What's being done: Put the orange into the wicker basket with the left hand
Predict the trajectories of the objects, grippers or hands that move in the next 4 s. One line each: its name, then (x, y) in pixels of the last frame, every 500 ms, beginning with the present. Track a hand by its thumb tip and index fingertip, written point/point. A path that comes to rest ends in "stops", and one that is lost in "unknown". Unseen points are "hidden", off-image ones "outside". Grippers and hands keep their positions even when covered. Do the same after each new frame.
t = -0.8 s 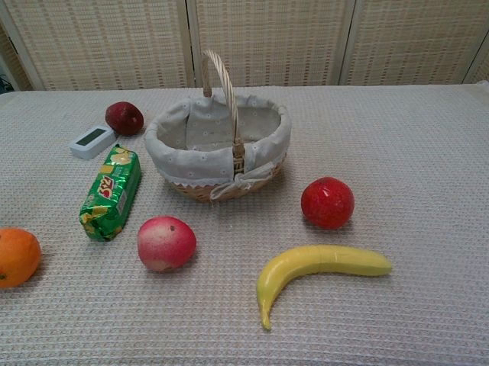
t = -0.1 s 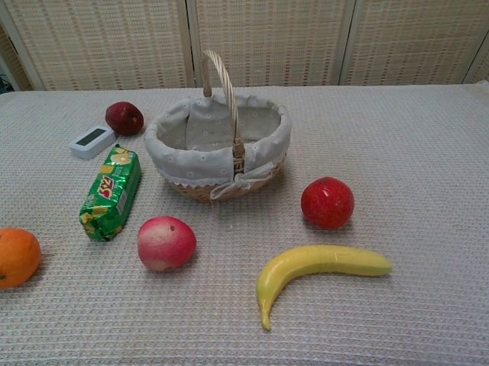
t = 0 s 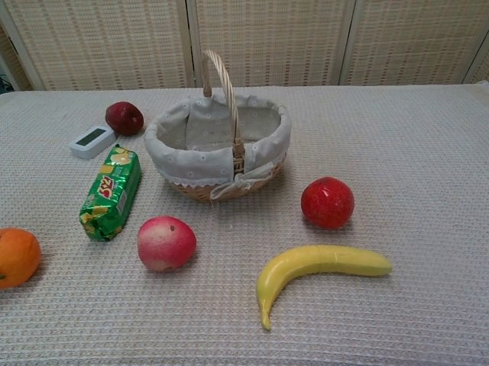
orange: (11, 258) (11, 257) (14, 254) (16, 244) (26, 151) (71, 94) (147, 94) (213, 125) (231, 154)
left robot hand: outside outside (9, 284)/(45, 212) (11, 271)/(39, 196) (27, 179)/(47, 106) (75, 121)/(92, 53) (150, 119)/(170, 56) (157, 120)/(177, 54) (60, 142)/(85, 77)

